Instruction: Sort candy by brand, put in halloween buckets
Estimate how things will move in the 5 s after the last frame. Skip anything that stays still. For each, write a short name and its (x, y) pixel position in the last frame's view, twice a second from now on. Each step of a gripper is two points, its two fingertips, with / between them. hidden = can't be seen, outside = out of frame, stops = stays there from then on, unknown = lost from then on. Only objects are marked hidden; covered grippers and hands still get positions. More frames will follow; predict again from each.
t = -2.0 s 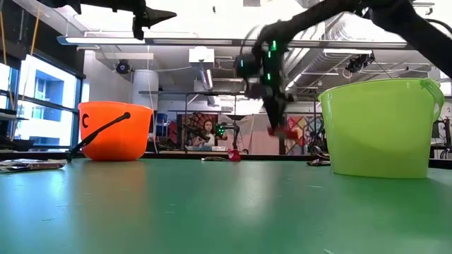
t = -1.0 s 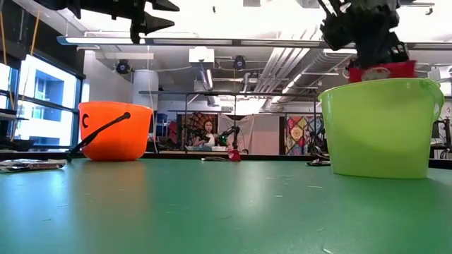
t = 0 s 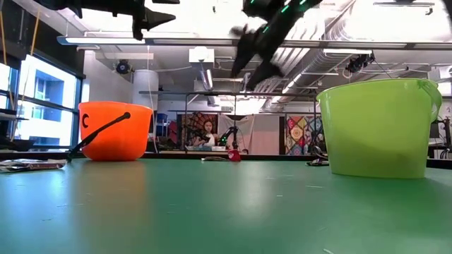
red candy packet: (234, 155) (234, 155) (236, 155) (239, 142) (279, 84) (351, 54) hidden hidden hidden hidden hidden
robot's left gripper: (177, 17)/(181, 3) (176, 1)/outside (176, 1)/outside outside outside outside outside outside outside outside outside
robot's right gripper: (232, 78)/(245, 89) (223, 139)/(238, 139) (231, 158)/(243, 159) (243, 144)/(244, 144) (285, 86)/(285, 87) (358, 53)/(360, 54) (387, 86)/(392, 96) (373, 23)/(373, 50) (355, 20)/(358, 46) (344, 26)/(348, 51) (343, 26)/(348, 51)

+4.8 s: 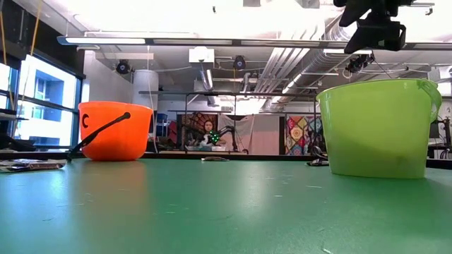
red candy packet: hidden hidden hidden hidden (97, 170) (98, 171) (98, 171) (104, 161) (117, 135) (285, 13) hidden
robot's left gripper: outside outside outside outside (147, 60)/(148, 59) (127, 152)/(135, 141) (122, 163)/(131, 155) (111, 182)/(121, 178) (130, 144)/(130, 143) (281, 20)/(281, 20) (343, 58)/(347, 54)
robot's right gripper: (343, 26)/(348, 51) (341, 27)/(346, 51) (340, 28)/(346, 51) (339, 28)/(344, 51) outside/(312, 16) outside/(312, 22) (309, 1)/(316, 29) (311, 6)/(319, 32) (313, 8)/(320, 34) outside outside

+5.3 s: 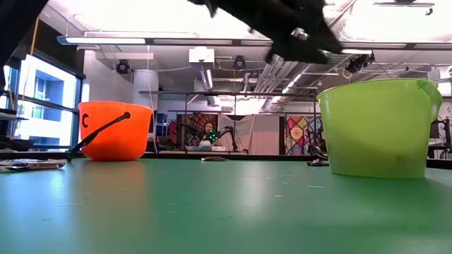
robot's left gripper: (328, 59)/(342, 50) (203, 74)/(211, 66) (172, 60)/(178, 43) (178, 24)/(185, 10) (180, 37)/(184, 22) (180, 37)/(182, 23) (179, 38)/(182, 24) (179, 39)/(182, 26) (178, 40)/(182, 26) (178, 41)/(182, 27) (182, 53)/(186, 41)
robot's right gripper: outside outside (272, 74)/(286, 87) (303, 136)/(322, 140) (311, 155)/(331, 158) (309, 165)/(327, 168) (312, 161)/(315, 162) (310, 94)/(310, 94) (348, 103)/(354, 104) (326, 86)/(342, 90) outside

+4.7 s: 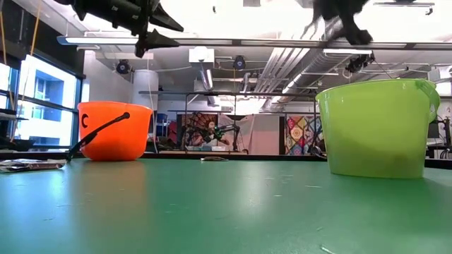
robot's left gripper: (180, 45)/(184, 32) (184, 56)/(187, 44) (183, 59)/(187, 46) (182, 61)/(186, 48) (181, 62)/(186, 48) (181, 62)/(186, 48) (181, 61)/(186, 48) (189, 45)/(193, 30) (191, 37)/(195, 21) (192, 33)/(195, 17) outside
robot's right gripper: (303, 38)/(315, 52) outside outside outside outside outside (335, 5)/(335, 5) (342, 73)/(342, 73) (338, 97)/(348, 96) (272, 77)/(286, 89) (220, 110)/(232, 120)

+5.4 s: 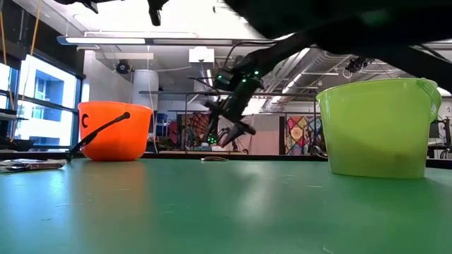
robot's left gripper: outside outside outside outside outside outside outside outside outside outside (204, 50)/(207, 34)
robot's right gripper: (206, 138)/(220, 147) (208, 138)/(209, 138) (246, 130)/(246, 130) (215, 126)/(215, 126) (208, 147)/(208, 147) (208, 153)/(208, 153) (211, 155)/(211, 155) (211, 156)/(211, 156) (211, 156)/(211, 156) (235, 121)/(235, 121) (292, 52)/(292, 52)

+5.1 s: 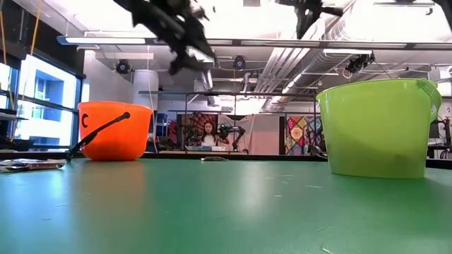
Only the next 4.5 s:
brown candy bar: (215, 159) (215, 159) (215, 159) (215, 159) (214, 159) (216, 148) (253, 102) (315, 82) (331, 76) (332, 86)
robot's left gripper: (210, 71)/(215, 59) (203, 136)/(211, 133) (207, 147)/(212, 147) (207, 155)/(212, 154) (206, 162)/(209, 163) (203, 151)/(203, 151) (247, 105)/(247, 105) (320, 83)/(320, 83) (328, 74)/(328, 74) (329, 98)/(329, 98)
robot's right gripper: (296, 42)/(296, 42) (302, 22)/(302, 22) (300, 21)/(300, 21) (297, 17)/(297, 17) (296, 16)/(296, 16) (296, 16)/(296, 16) (294, 15)/(294, 15) (290, 13)/(290, 13) (282, 8)/(282, 8) (276, 15)/(276, 15)

